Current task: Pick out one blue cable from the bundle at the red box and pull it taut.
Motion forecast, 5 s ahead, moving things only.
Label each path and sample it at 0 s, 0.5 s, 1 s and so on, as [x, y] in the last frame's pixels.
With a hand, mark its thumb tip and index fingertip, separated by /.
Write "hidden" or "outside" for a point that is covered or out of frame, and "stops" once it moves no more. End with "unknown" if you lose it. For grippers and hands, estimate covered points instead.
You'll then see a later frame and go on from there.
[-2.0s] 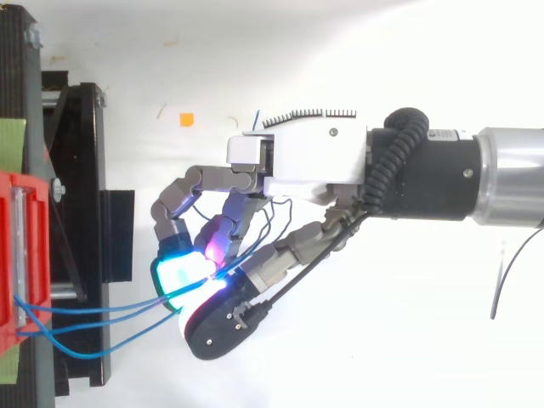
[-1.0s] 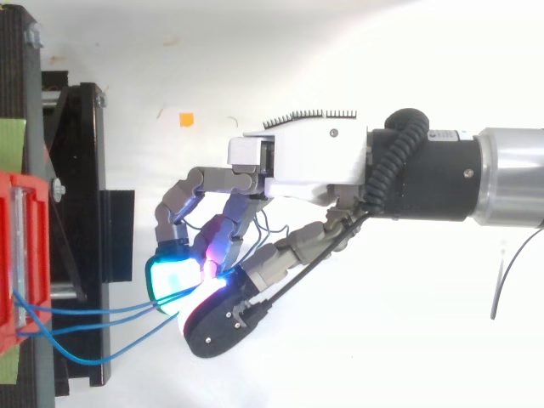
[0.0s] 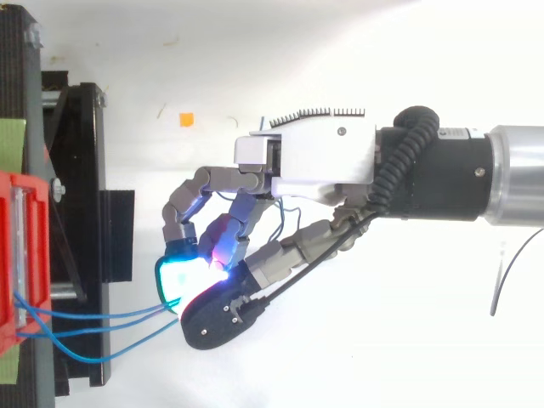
blue cable: [190, 294] [193, 296] [195, 295] [196, 299] [195, 299] [192, 300] [190, 303] [188, 305] [187, 305] [188, 303] [189, 301]
blue cable: [176, 321] [178, 321] [180, 322] [181, 329] [181, 331] [179, 332] [179, 334] [177, 335] [176, 334] stops
robot hand: [185, 335]/[178, 310] [188, 339]/[182, 310] [192, 342]/[183, 310] [202, 350]/[182, 313] [206, 353]/[181, 314] [206, 353]/[181, 314] [215, 357]/[179, 316] [215, 358]/[176, 316] [205, 351]/[173, 316] stops

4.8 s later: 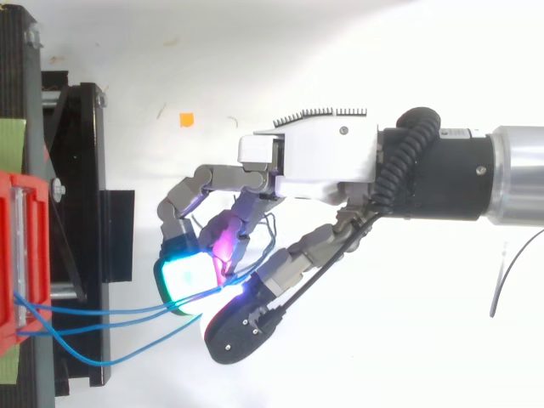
blue cable: [195, 296] [192, 300] [189, 304] [187, 303] [187, 303] [190, 302] [192, 301] [192, 302] [196, 307] [201, 316] [203, 322]
blue cable: [190, 299] [188, 303] [186, 307] [185, 306] [184, 306] [187, 305] [189, 305] [190, 307] [193, 311] [196, 320] [199, 326]
blue cable: [179, 330] [177, 331] [175, 331] [174, 332] [176, 331] [177, 331] [178, 330] [179, 329] [183, 333] [186, 343] [187, 350]
robot hand: [209, 351]/[185, 310] [206, 349]/[178, 313] [202, 346]/[170, 316] [186, 323]/[167, 316] [177, 308]/[167, 315] [192, 331]/[172, 314] [193, 338]/[175, 315] [196, 340]/[177, 314] [205, 343]/[184, 317] [210, 356]/[186, 326] [210, 364]/[185, 334]

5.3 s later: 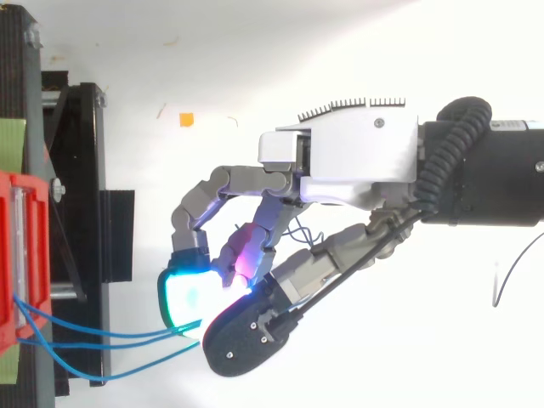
blue cable: [203, 320] [201, 309] [197, 299] [199, 304] [201, 312] [202, 312] [202, 304] [204, 298] [204, 298] [205, 299] [203, 305]
blue cable: [199, 326] [196, 322] [195, 320] [195, 320] [195, 321] [196, 321] [195, 317] [195, 312] [195, 311] [196, 311] [198, 320]
robot hand: [207, 360]/[186, 334] [199, 345]/[190, 328] [193, 337]/[189, 327] [187, 325]/[189, 327] [185, 319]/[190, 328] [199, 349]/[190, 330] [195, 343]/[187, 326] [190, 333]/[192, 322] [190, 333]/[193, 322] [192, 336]/[193, 325] [200, 347]/[196, 331]

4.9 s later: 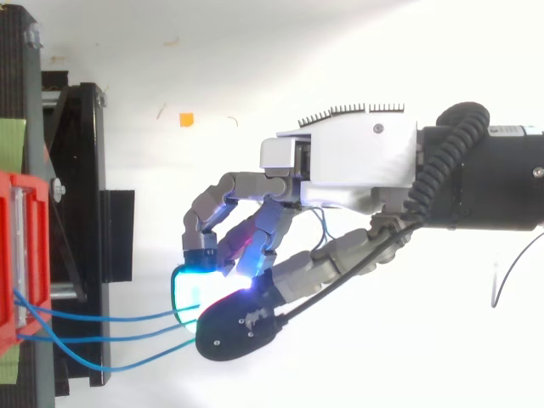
blue cable: [203, 304] [204, 309] [204, 312] [204, 313] [204, 314] [202, 316] [202, 314] [204, 315] [206, 316] [209, 305] [212, 284]
blue cable: [197, 320] [199, 323] [199, 343] [200, 346] [201, 346] [196, 345] [196, 346] [200, 350] [203, 353] [205, 341] [204, 312]
blue cable: [189, 343] [190, 343] [189, 349] [190, 352] [190, 352] [187, 351] [187, 351] [188, 351] [188, 351] [184, 341] [164, 323]
robot hand: [199, 346]/[196, 331] [203, 354]/[196, 332] [217, 371]/[198, 336] [226, 378]/[202, 338] [240, 386]/[201, 339] [200, 349]/[196, 335] [199, 349]/[199, 337] [206, 352]/[203, 335] [213, 355]/[208, 334] [222, 341]/[217, 319] [230, 311]/[228, 292]

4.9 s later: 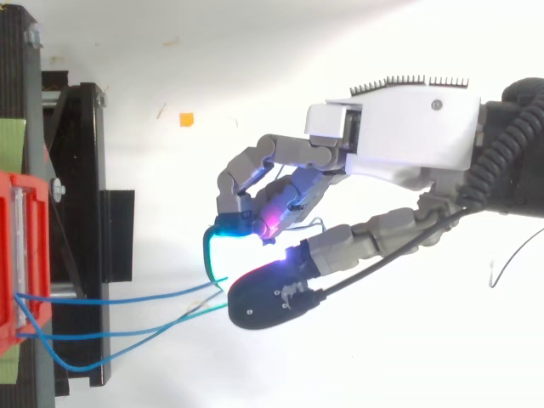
blue cable: [212, 283] [211, 292] [213, 296] [214, 259] [207, 347] [206, 366] [206, 381] stops
blue cable: [204, 312] [203, 316] [206, 323] [196, 288] [156, 283] [158, 278] [158, 276] [152, 286] [153, 280] [154, 281] [152, 285]
blue cable: [176, 322] [132, 326] [140, 322] [135, 320] [130, 326] [132, 324] stops
robot hand: [231, 310]/[230, 290] [229, 317]/[226, 302] [242, 318]/[230, 305] [253, 277]/[233, 264] [247, 386]/[221, 360] [249, 398]/[224, 377] [250, 406]/[226, 390] stops

